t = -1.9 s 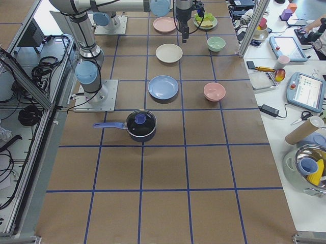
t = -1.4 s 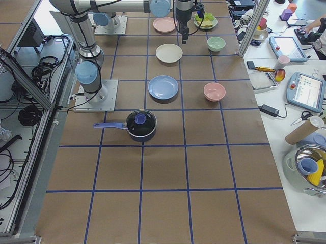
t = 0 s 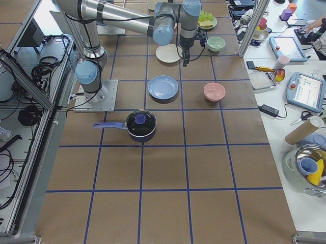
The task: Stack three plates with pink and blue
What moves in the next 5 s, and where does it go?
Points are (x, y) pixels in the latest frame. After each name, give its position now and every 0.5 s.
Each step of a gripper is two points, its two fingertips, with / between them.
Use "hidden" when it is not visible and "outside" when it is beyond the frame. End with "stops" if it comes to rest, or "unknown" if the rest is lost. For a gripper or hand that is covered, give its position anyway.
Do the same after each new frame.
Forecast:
pink plate: hidden hidden hidden (165, 24) (165, 24) (165, 24) (165, 24) (166, 24) (168, 23) (169, 20) (171, 22)
robot's left gripper: (169, 8)/(170, 15) (169, 17)/(170, 22) (170, 23)/(171, 27) (170, 26)/(170, 29) (170, 26)/(170, 29) (170, 27)/(170, 30) (170, 28)/(170, 30) (169, 29)/(170, 31) (170, 29)/(170, 30) (170, 27)/(170, 27) (173, 23)/(174, 23)
robot's right gripper: (182, 63)/(183, 75) (175, 82)/(176, 93) (165, 90)/(165, 101) (162, 91)/(161, 103) (161, 92)/(160, 103) (161, 93)/(160, 104) (161, 95)/(160, 102) (160, 97)/(160, 101) (160, 98)/(160, 99) stops

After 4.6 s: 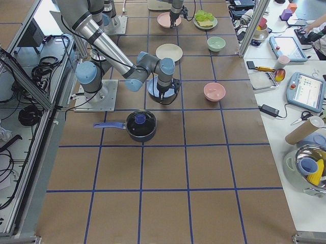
pink plate: (169, 20) (172, 22) (174, 25) (177, 27) (175, 33) (172, 38) (169, 44) (170, 47) (170, 48) stops
blue plate: (162, 87) (163, 87) (164, 87) (165, 86) (166, 86) (166, 85) (167, 85) (167, 85) stops
robot's left gripper: (170, 27)/(170, 27) (174, 22)/(174, 23) (177, 25)/(177, 26) (179, 36)/(180, 37) (179, 48)/(179, 49) (173, 54)/(173, 54) (172, 56)/(172, 56) (173, 58)/(173, 58) stops
robot's right gripper: (161, 98)/(160, 99) (161, 96)/(161, 97) (162, 95)/(162, 96) (165, 94)/(165, 95) (166, 94)/(166, 94) stops

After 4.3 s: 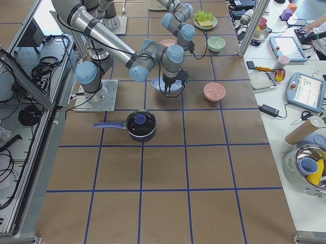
blue plate: (167, 84) (167, 83) (168, 82) (169, 80) (171, 71) (173, 61) (174, 54) (173, 52) (172, 50) stops
robot's left gripper: (173, 58)/(174, 58) (173, 58)/(173, 59) (173, 54)/(175, 60) (176, 40)/(180, 50) (182, 21)/(185, 32) (184, 8)/(188, 18) outside/(187, 8) outside/(180, 1) outside outside outside
robot's right gripper: (166, 92)/(166, 93) (166, 92)/(166, 92) (167, 91)/(167, 92) (168, 89)/(168, 90) (170, 81)/(169, 82) (171, 65)/(171, 66) (170, 57)/(170, 58) stops

